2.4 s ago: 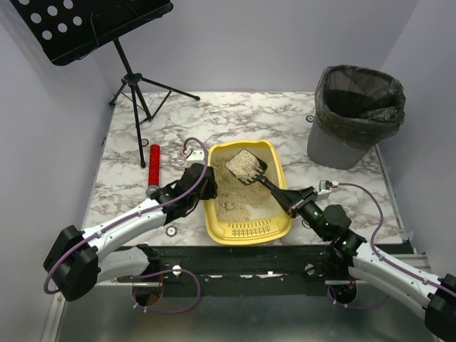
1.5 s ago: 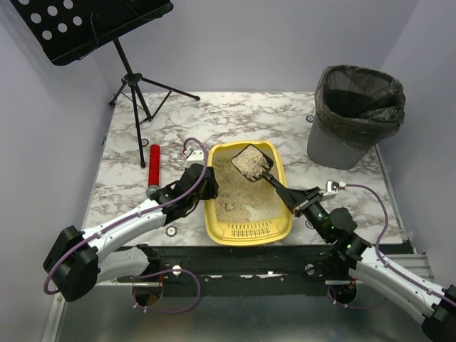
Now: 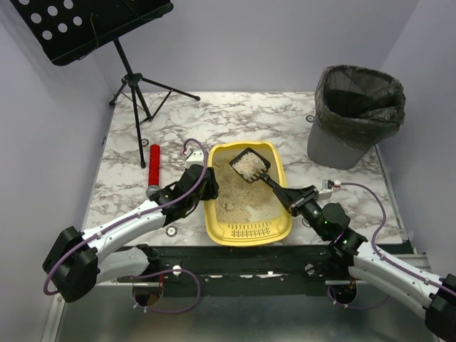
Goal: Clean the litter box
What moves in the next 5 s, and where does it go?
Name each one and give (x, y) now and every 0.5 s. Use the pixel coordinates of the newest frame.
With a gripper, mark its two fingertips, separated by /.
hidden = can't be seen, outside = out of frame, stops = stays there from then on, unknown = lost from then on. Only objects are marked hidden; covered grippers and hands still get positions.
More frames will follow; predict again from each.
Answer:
black slotted litter scoop: (257, 172) (259, 169) (259, 170) (254, 177) (254, 176) (253, 175) (250, 182) (259, 175) (257, 182) (271, 154) (285, 126)
pale litter clump: hidden (249, 161) (248, 163) (242, 173) (240, 173) (238, 173) (234, 183) (244, 171) (244, 178) (257, 149) (271, 120)
robot's right gripper: (275, 187)/(275, 188) (278, 185)/(278, 186) (277, 187)/(277, 188) (272, 192)/(273, 193) (274, 192)/(274, 193) (271, 192)/(271, 193) (270, 197)/(270, 198) (280, 192)/(280, 193) (276, 195)/(277, 197) (281, 180)/(282, 181) (274, 185)/(275, 186)

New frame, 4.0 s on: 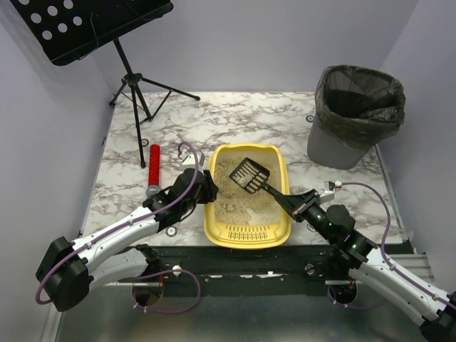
black slotted litter scoop: (257, 182) (271, 154) (285, 126) (296, 104) hidden hidden hidden hidden (257, 165) (256, 165) (247, 161)
pale litter clump: (244, 178) (257, 149) (271, 120) (282, 96) hidden hidden hidden hidden hidden hidden hidden
robot's right gripper: (276, 195)/(277, 197) (280, 180)/(281, 181) (274, 184)/(275, 185) (325, 115)/(325, 117) (397, 96)/(399, 100) (365, 109)/(369, 111) (375, 98)/(380, 99) (376, 95)/(381, 97) (279, 168)/(281, 167) (270, 178)/(272, 175) (255, 168)/(256, 164)

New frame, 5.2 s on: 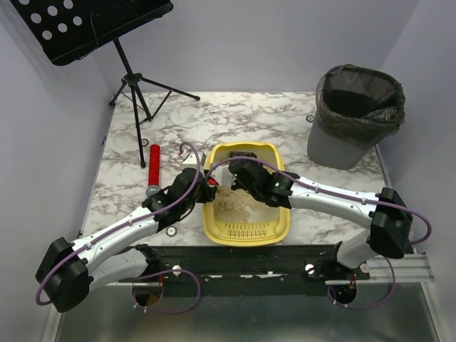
yellow litter box: (246, 194) (245, 195) (244, 195) (244, 195) (244, 195) (244, 195) (243, 192) (243, 191) (244, 190) (243, 186) (243, 185)
black slotted litter scoop: (244, 160) (237, 170) (235, 178) (254, 180) (252, 204) (239, 203) (234, 190) (234, 185) (233, 181) (231, 175) (231, 173)
pale litter clump: (229, 205) hidden hidden (227, 205) (227, 205) (226, 202) (223, 189) (222, 183) (222, 178) (220, 171) (220, 168)
robot's right gripper: (248, 167)/(249, 163) (235, 173)/(236, 170) (240, 183)/(241, 180) (261, 186)/(265, 184) (261, 205)/(265, 206) (252, 207)/(254, 210) (246, 198)/(248, 201) (245, 192)/(246, 195) (243, 190)/(244, 193) (237, 184)/(238, 187) (238, 184)/(240, 186)

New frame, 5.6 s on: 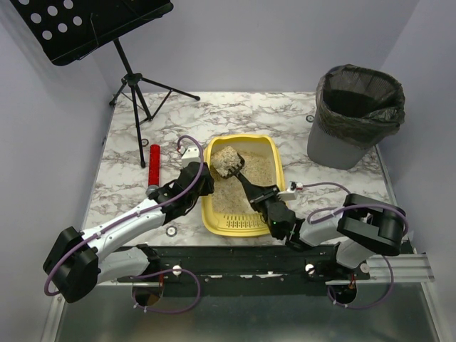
black slotted litter scoop: (233, 170) (241, 174) (249, 178) (253, 179) (253, 178) (253, 175) (255, 167) (258, 162) (252, 169) (252, 169) (256, 172)
pale litter clump: (219, 163) (226, 168) (232, 173) (234, 174) (234, 173) (236, 169) (239, 160) (244, 155) (238, 163) (238, 164) (241, 167)
robot's right gripper: (243, 182)/(244, 184) (257, 186)/(258, 188) (269, 191)/(270, 193) (270, 193)/(271, 194) (269, 193)/(269, 195) (274, 188)/(274, 190) (274, 184)/(274, 186) (273, 179)/(273, 180) (271, 185)/(271, 186) (267, 187)/(267, 189) (269, 190)/(270, 191)

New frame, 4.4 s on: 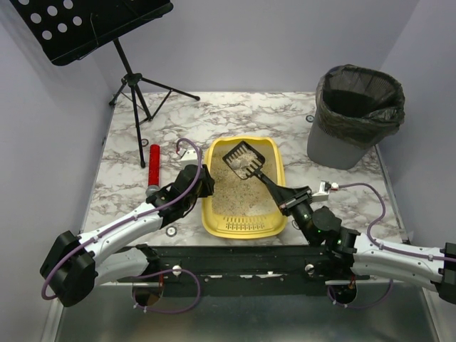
black slotted litter scoop: (252, 169) (255, 171) (260, 167) (261, 168) (260, 168) (253, 177) (249, 182) (252, 180) (252, 177) (254, 173) (252, 172)
pale litter clump: (237, 163) (240, 166) (245, 161) (248, 163) (246, 162) (237, 171) (230, 176) (235, 175) (237, 172) (239, 167) (237, 167)
robot's right gripper: (268, 184)/(268, 186) (270, 186)/(270, 187) (272, 184)/(272, 186) (275, 184)/(276, 186) (272, 180)/(273, 182) (266, 189)/(266, 191) (268, 193)/(268, 196) (270, 192)/(269, 195) (272, 187)/(271, 189) (271, 186)/(271, 188) (269, 183)/(269, 185)

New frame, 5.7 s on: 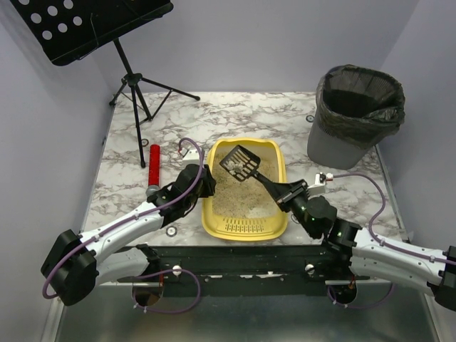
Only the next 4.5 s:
black slotted litter scoop: (249, 170) (254, 163) (286, 126) (354, 85) hidden hidden hidden (357, 77) (307, 128) (264, 176)
pale litter clump: (234, 166) (238, 158) (272, 119) (340, 77) hidden hidden hidden hidden hidden hidden
robot's right gripper: (265, 182)/(266, 184) (265, 180)/(266, 182) (300, 140)/(301, 142) (356, 103)/(356, 106) (366, 97)/(370, 100) (362, 93)/(367, 94) (346, 112)/(350, 110) (371, 99)/(376, 99) (292, 140)/(295, 139) (286, 178)/(288, 178)

